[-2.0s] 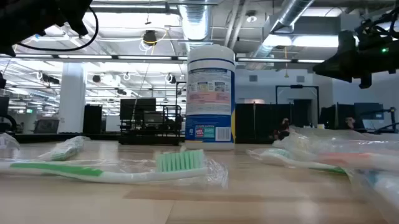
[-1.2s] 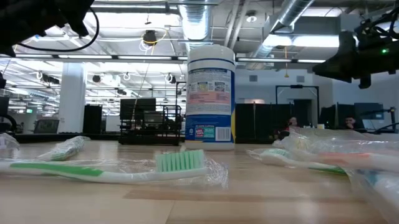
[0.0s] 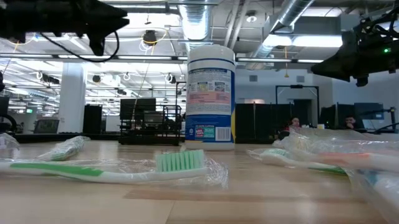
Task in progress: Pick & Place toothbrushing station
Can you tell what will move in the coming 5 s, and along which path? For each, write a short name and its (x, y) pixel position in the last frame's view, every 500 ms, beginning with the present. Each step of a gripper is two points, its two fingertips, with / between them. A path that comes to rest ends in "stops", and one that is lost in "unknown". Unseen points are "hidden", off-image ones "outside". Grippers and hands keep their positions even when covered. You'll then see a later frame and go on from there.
robot's left gripper: (131, 22)/(129, 17) (126, 1)/outside (103, 48)/(103, 48) (77, 55)/(77, 55) (67, 92)/(69, 91) (52, 120)/(65, 114) (46, 137)/(67, 128) (59, 142)/(80, 132) (55, 153)/(77, 145) (63, 154)/(84, 145) (69, 154)/(80, 150)

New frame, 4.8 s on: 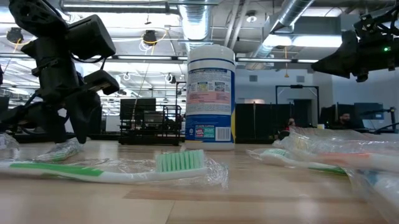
wrapped green and white toothbrush: (62, 151) (61, 147) (63, 145) (90, 125) (127, 96) (148, 77) (159, 75) (168, 76) (173, 80) (174, 86) (173, 88)
robot's left gripper: (65, 154)/(80, 149) (83, 152)/(87, 150) (92, 149)/(92, 149) (117, 113)/(117, 113) (144, 78)/(144, 78) (157, 59)/(157, 59) (164, 51)/(164, 51) (169, 57)/(169, 57) (171, 63)/(171, 63) (175, 69)/(175, 69) (173, 74)/(173, 74)

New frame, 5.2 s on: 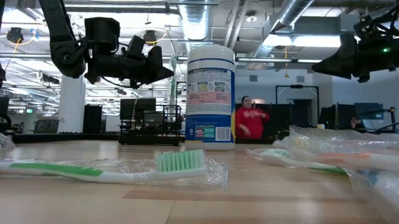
wrapped green and white toothbrush: (173, 89) (174, 98) (174, 104) (174, 104) (176, 105) stops
robot's left gripper: (173, 74)/(173, 74) (175, 83)/(175, 83) (175, 90)/(175, 90) (174, 90)/(176, 90) (172, 87)/(177, 85) (167, 76)/(170, 73) (165, 64)/(165, 60) (152, 53)/(148, 45) (153, 29)/(144, 15) (148, 54)/(137, 40) (137, 105)/(123, 93)

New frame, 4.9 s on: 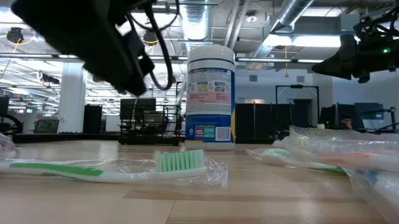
wrapped green and white toothbrush: (106, 172) (106, 172) (106, 172) (106, 172) (107, 171) (111, 168) (115, 146) (119, 99) (122, 53) (123, 40) (123, 38)
robot's left gripper: (139, 93)/(126, 80) (145, 122)/(133, 112) (142, 122)/(131, 112) (147, 161)/(124, 150) (155, 171)/(136, 167) (151, 171)/(147, 171) (162, 141)/(162, 141) (177, 78)/(177, 78) (163, 24)/(163, 24) (154, 13)/(154, 13) (141, 19)/(141, 19)

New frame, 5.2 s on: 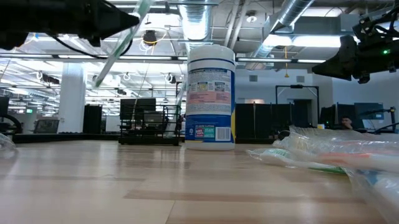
wrapped green and white toothbrush: (124, 39) (127, 40) (130, 46) (133, 57) (138, 64) (142, 74) (145, 84) (145, 90) (145, 95) (144, 98) (144, 99)
robot's left gripper: (139, 20)/(139, 20) (137, 19)/(137, 19) (136, 29)/(136, 29) (137, 39)/(137, 39) (144, 50)/(144, 50) (148, 58)/(148, 58) (153, 66)/(153, 66) (154, 68)/(154, 68) (156, 82)/(156, 82) (156, 83)/(156, 83) (154, 86)/(155, 86)

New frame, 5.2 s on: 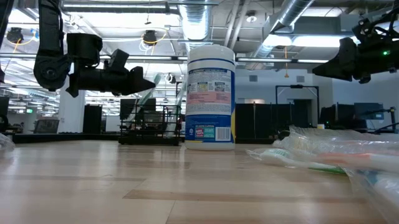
robot's left gripper: (153, 86)/(155, 85) (152, 78)/(155, 77) (141, 80)/(144, 79) (135, 76)/(138, 74) (140, 82)/(141, 81) (137, 100)/(137, 100) (92, 89)/(92, 89) outside outside outside outside

